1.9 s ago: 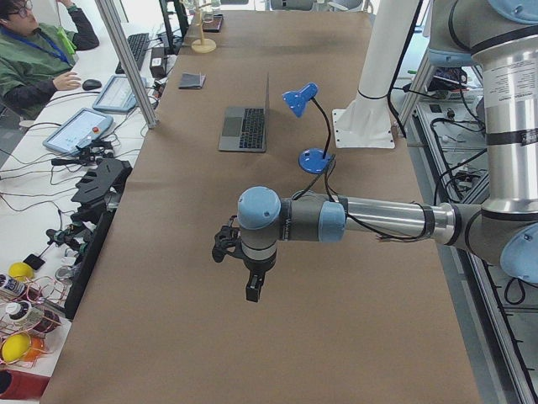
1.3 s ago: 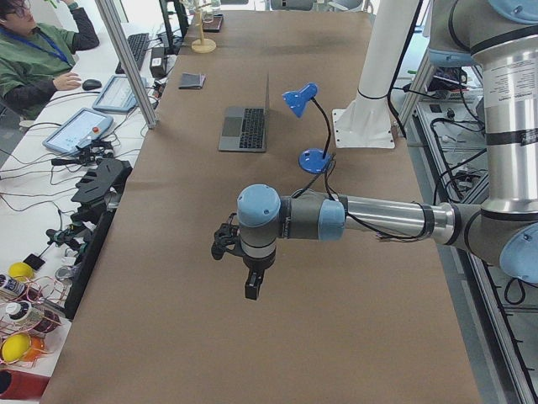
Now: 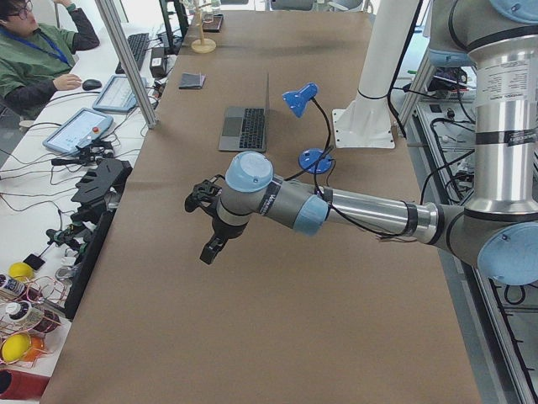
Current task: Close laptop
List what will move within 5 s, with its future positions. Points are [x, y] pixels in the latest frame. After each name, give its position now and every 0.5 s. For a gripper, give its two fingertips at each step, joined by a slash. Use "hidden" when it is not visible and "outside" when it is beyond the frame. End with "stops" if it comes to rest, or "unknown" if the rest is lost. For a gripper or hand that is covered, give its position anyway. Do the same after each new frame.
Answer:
robot's left gripper: [210, 260]/[229, 236] [204, 253]/[224, 230] [205, 226]/[225, 205] [206, 196]/[222, 177] [219, 166]/[221, 163] [238, 142]/[238, 142] [253, 131]/[253, 131] [263, 131]/[263, 131] [270, 131]/[270, 131] [275, 126]/[275, 126] [276, 118]/[276, 118]
robot's right gripper: [273, 0]/outside [275, 1]/outside [273, 2]/outside [270, 12]/[268, 8] [272, 23]/[272, 22] [276, 36]/[276, 36] [283, 45]/[283, 45] [292, 53]/[292, 53] [298, 62]/[298, 62] [297, 68]/[297, 68] [286, 72]/[286, 72]

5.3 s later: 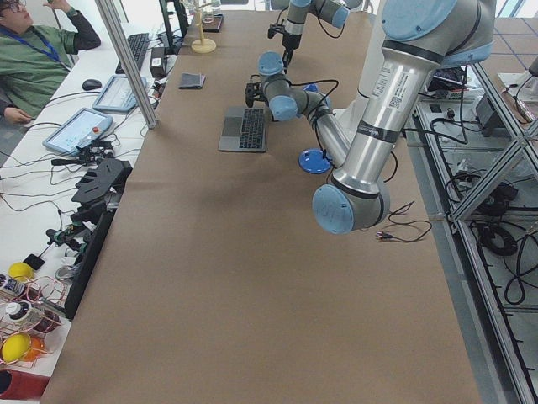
robot's left gripper: [277, 117]/[277, 117] [275, 114]/[275, 114] [271, 113]/[271, 113] [258, 113]/[258, 113] [242, 114]/[242, 114] [231, 119]/[231, 119] [222, 128]/[222, 128] [221, 142]/[221, 142] [221, 139]/[221, 139] [221, 118]/[221, 118] [230, 115]/[230, 115]
robot's right gripper: [282, 74]/[282, 74] [275, 78]/[275, 78] [265, 79]/[265, 79] [259, 81]/[259, 81] [251, 84]/[251, 84] [240, 93]/[240, 93] [230, 102]/[230, 102] [229, 106]/[229, 106] [227, 104]/[227, 104] [228, 87]/[228, 87] [244, 56]/[244, 56]

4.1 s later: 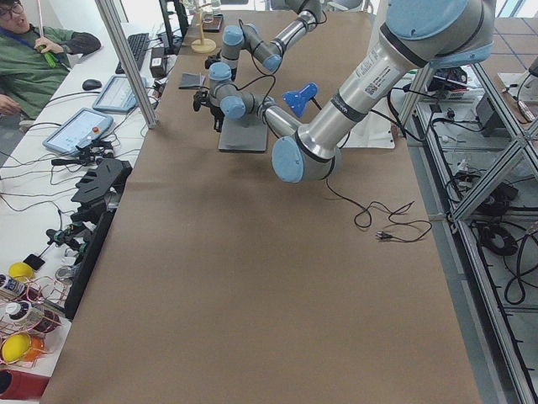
robot's left gripper: [220, 133]/[220, 133] [224, 115]/[224, 115] [229, 122]/[230, 120] [214, 174]/[227, 158] [220, 236]/[235, 212] [235, 267]/[247, 240] [249, 286]/[258, 257] [252, 295]/[260, 265] [248, 293]/[257, 263] [245, 291]/[254, 262] [244, 290]/[253, 260]
robot's right gripper: [225, 101]/[225, 101] [233, 78]/[233, 78] [247, 51]/[248, 50] [260, 31]/[261, 23] [278, 8]/outside [290, 4]/outside stops

